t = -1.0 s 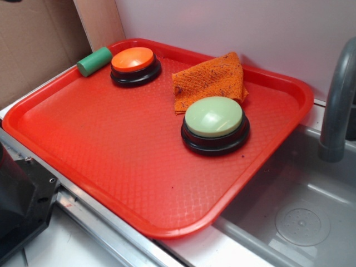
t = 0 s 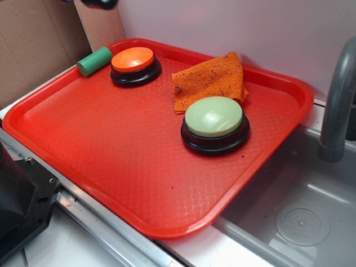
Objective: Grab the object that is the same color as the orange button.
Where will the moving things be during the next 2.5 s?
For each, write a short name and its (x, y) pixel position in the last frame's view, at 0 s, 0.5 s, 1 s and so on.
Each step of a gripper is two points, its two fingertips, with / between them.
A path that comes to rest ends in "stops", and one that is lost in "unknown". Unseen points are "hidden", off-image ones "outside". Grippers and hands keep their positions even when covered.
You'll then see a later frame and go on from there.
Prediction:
orange cloth: (210, 83) (210, 83) (210, 83) (217, 84) (196, 71) (142, 38)
robot's right gripper: (72, 3)/(103, 8) (147, 29)/(179, 33) (184, 75)/(212, 79) (204, 82)/(226, 88) (204, 74)/(216, 77) (144, 26)/(152, 27)

